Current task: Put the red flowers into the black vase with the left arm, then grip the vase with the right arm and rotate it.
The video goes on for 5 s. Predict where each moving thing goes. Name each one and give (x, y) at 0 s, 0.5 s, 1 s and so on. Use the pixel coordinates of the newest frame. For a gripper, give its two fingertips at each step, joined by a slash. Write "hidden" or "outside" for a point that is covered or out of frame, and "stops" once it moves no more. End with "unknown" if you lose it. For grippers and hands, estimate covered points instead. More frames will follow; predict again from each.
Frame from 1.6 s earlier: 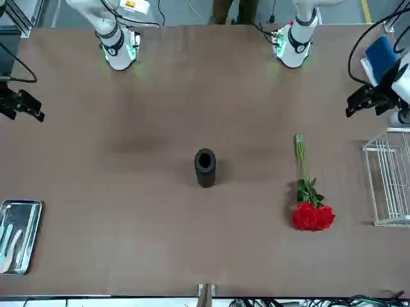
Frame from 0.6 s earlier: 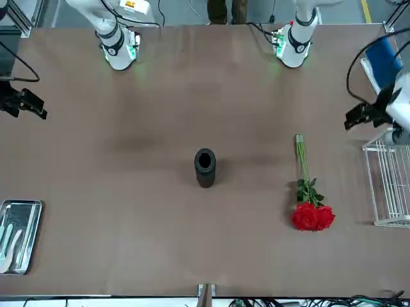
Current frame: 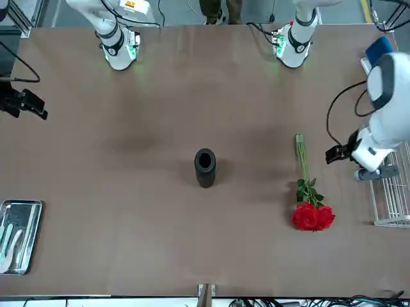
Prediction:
red rose bouquet: (310, 195) (310, 195) (310, 195) (310, 195) (311, 196) (313, 197) (315, 199) (322, 196) (327, 184) (329, 167) (331, 149)
right gripper: (327, 163)/(329, 156) (316, 170)/(317, 162) (306, 175)/(307, 166) (301, 177)/(305, 169) (302, 179)/(307, 174) (304, 180)/(308, 175) (305, 181)/(309, 177) (309, 179)/(312, 175) (307, 172)/(310, 166) (301, 161)/(304, 154) (296, 150)/(298, 141)

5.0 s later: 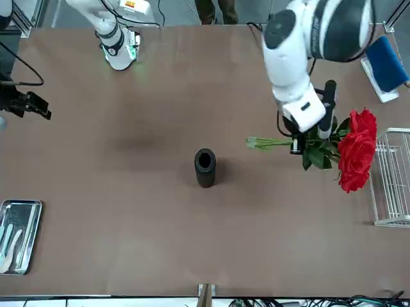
red rose bouquet: (331, 149) (300, 148) (269, 148) (237, 146) (219, 140) (219, 134) (218, 130) (217, 128) (219, 130) (217, 131) (214, 132)
right gripper: (296, 150)/(298, 141) (268, 151)/(273, 143) (240, 152)/(248, 145) (214, 151)/(223, 146) (204, 147)/(213, 142) (204, 143)/(213, 139) (203, 140)/(212, 136) (203, 140)/(212, 135) (205, 142)/(214, 138) (204, 144)/(213, 139) (203, 145)/(212, 141)

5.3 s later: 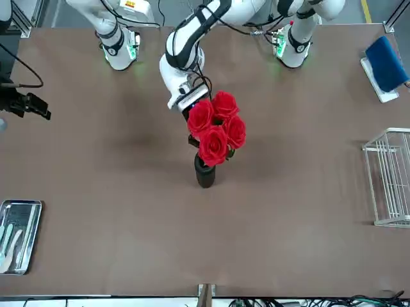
red rose bouquet: (215, 134) (213, 141) (213, 142) (212, 142) (212, 142) (211, 141) (212, 141) (211, 140) (204, 140) (203, 138) (198, 133)
right gripper: (204, 148)/(213, 143) (204, 155)/(213, 150) (204, 155)/(212, 151) (204, 155)/(212, 151) (204, 155)/(212, 151) (203, 154)/(211, 150) (201, 154)/(212, 148) (195, 157)/(217, 145) (195, 157)/(218, 145) (193, 157)/(217, 144) (190, 153)/(214, 140)

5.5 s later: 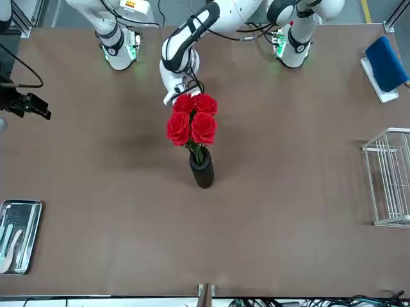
red rose bouquet: (193, 127) (196, 133) (197, 138) (198, 144) (204, 145) (208, 146) (209, 144) stops
left gripper: (50, 119)/(49, 114) (50, 119)/(49, 114) (50, 119)/(49, 114) (50, 119)/(49, 114) (50, 119)/(49, 114) (53, 119)/(51, 114) (59, 121)/(58, 116) (63, 121)/(62, 116) (73, 122)/(72, 117) (87, 133)/(86, 127) (106, 144)/(105, 136)
right gripper: (186, 148)/(211, 136) (188, 153)/(212, 140) (188, 157)/(212, 144) (187, 161)/(212, 148) (189, 164)/(213, 150) (189, 163)/(213, 150) (188, 159)/(212, 145) (183, 146)/(208, 132) (181, 130)/(205, 116) (181, 113)/(205, 99) (184, 101)/(208, 87)

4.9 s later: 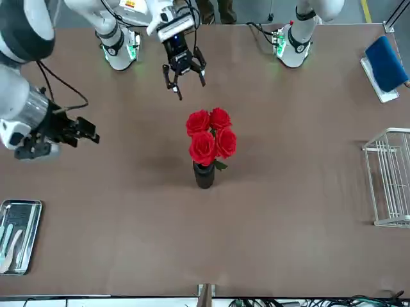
black vase: (204, 169) (204, 169) (204, 169) (204, 169) (204, 169) (204, 169) (204, 169) (204, 169) (204, 169) (206, 167) (209, 163)
left gripper: (98, 143)/(97, 136) (139, 149)/(137, 138) (170, 159)/(168, 146) (191, 168)/(188, 154) (203, 171)/(200, 156) (207, 172)/(202, 156) (208, 172)/(204, 156) (211, 170)/(206, 156) (210, 169)/(205, 158) (212, 167)/(206, 158) (215, 165)/(206, 156)
right gripper: (181, 100)/(204, 86) (197, 105)/(222, 91) (223, 116)/(249, 101) (261, 137)/(288, 120) (300, 157)/(327, 138) (324, 156)/(346, 137) (340, 150)/(353, 133) (351, 140)/(358, 127) (346, 129)/(350, 118) (342, 127)/(345, 117) (347, 126)/(351, 117)

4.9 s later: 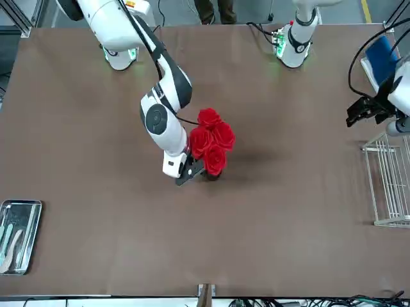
red rose bouquet: (211, 145) (209, 142) (208, 139) (208, 134) (207, 131) (207, 132) (207, 132) (206, 134) (204, 136) stops
black vase: (210, 163) (205, 164) (201, 166) (200, 169) (201, 173) (199, 174) (198, 175) (196, 177) stops
left gripper: (215, 164)/(208, 156) (212, 165)/(201, 158) (209, 166)/(193, 161) (209, 168)/(190, 168) (210, 173)/(190, 175) (209, 174)/(188, 177) (208, 175)/(187, 178) (208, 176)/(185, 181) (208, 175)/(182, 185) (207, 175)/(181, 189) (207, 175)/(182, 192)

